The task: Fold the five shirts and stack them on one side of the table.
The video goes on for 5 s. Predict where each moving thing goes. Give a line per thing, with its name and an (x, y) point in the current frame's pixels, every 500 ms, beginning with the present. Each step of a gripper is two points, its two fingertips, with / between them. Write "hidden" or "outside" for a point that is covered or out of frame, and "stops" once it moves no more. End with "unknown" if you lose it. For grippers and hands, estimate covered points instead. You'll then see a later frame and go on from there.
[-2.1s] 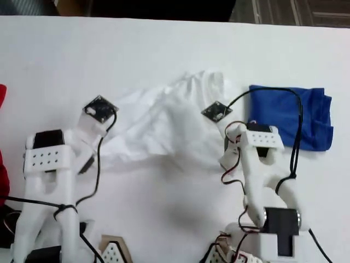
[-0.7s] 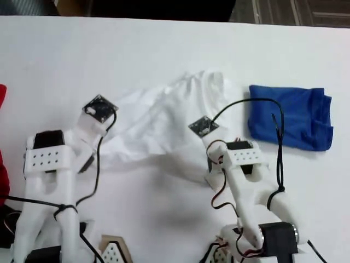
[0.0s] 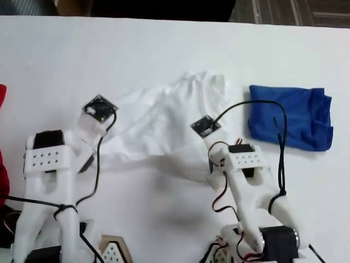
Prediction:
white printed T-shirt: (167, 127) (165, 114) (163, 125) (162, 145) (165, 191) (171, 202) (176, 214) (167, 203) (161, 142) (163, 121) (163, 125)
left gripper: (78, 162)/(83, 164) (66, 122)/(71, 124) (43, 117)/(48, 122) (22, 119)/(28, 126) (12, 145)/(20, 152) (12, 163)/(19, 170) (11, 169)/(18, 176) (15, 149)/(23, 157) (45, 69)/(50, 75) (54, 56)/(59, 59) (62, 70)/(67, 72)
right gripper: (227, 175)/(231, 172) (247, 107)/(252, 104) (269, 103)/(280, 97) (290, 112)/(307, 107) (305, 176)/(328, 173) (309, 215)/(334, 211) (320, 230)/(344, 227) (310, 196)/(335, 186) (256, 57)/(264, 54) (256, 46)/(262, 43) (251, 56)/(257, 54)

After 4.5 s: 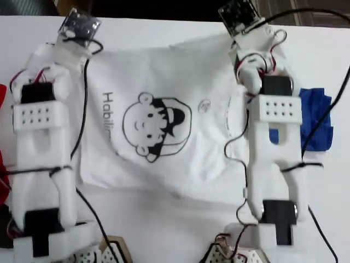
white printed T-shirt: (163, 121) (163, 125) (163, 129) (164, 135) (165, 141) (167, 146) (169, 148) stops
left gripper: (54, 56)/(59, 59) (62, 70)/(67, 72) (71, 83)/(76, 85) (76, 109)/(81, 112) (82, 136)/(87, 138) (86, 156)/(91, 158) (88, 168)/(93, 170) (79, 170)/(98, 180) (70, 147)/(93, 157) (78, 127)/(99, 137) (77, 122)/(95, 129)
right gripper: (256, 46)/(262, 43) (251, 56)/(257, 54) (247, 67)/(252, 64) (248, 94)/(253, 91) (249, 122)/(254, 119) (250, 147)/(256, 145) (252, 170)/(257, 167) (251, 175)/(262, 169) (253, 151)/(269, 142) (237, 134)/(255, 123) (227, 126)/(243, 115)

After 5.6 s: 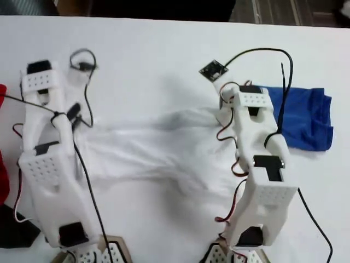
left gripper: (60, 124)/(75, 127) (81, 123)/(90, 128) (84, 115)/(89, 117) (74, 110)/(79, 111) (72, 109)/(88, 113) (75, 140)/(91, 145) (76, 149)/(91, 155) stops
right gripper: (230, 116)/(241, 110) (232, 114)/(237, 111) (231, 115)/(236, 112) (231, 107)/(236, 104) (224, 116)/(238, 107) (204, 157)/(219, 146) (196, 179)/(212, 167) (195, 183)/(210, 172) (194, 185)/(208, 174) (193, 186)/(207, 176) (192, 187)/(205, 177)

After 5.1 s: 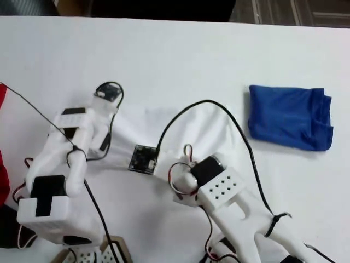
right gripper: (191, 187)/(205, 178) (202, 184)/(215, 174) (211, 180)/(224, 171) (218, 175)/(231, 166) (225, 170)/(238, 161) (217, 181)/(230, 172) (203, 193)/(216, 183) (197, 188)/(209, 179) (196, 184)/(207, 176) (195, 180)/(205, 174) (194, 188)/(207, 179)

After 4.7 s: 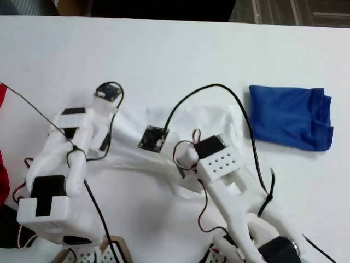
white printed T-shirt: (163, 144) (163, 144) (163, 144) (163, 144) (163, 143) (161, 139) (159, 133) stops
right gripper: (195, 181)/(206, 173) (194, 193)/(207, 184) (195, 201)/(209, 192) (198, 201)/(208, 194) (199, 187)/(204, 184) (198, 159)/(203, 156) (199, 127)/(204, 124) (199, 115)/(206, 111) (199, 123)/(210, 117) (198, 136)/(209, 130) (197, 115)/(208, 109)

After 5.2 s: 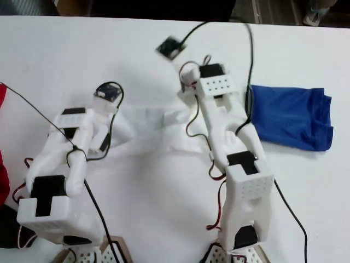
right gripper: (196, 105)/(207, 98) (192, 117)/(203, 112) (183, 110)/(194, 104) (186, 108)/(196, 101) (202, 123)/(213, 117) (215, 139)/(226, 133) (224, 134)/(235, 129) (234, 130)/(244, 124) (242, 123)/(253, 118) (246, 116)/(256, 111) (236, 121)/(247, 115)

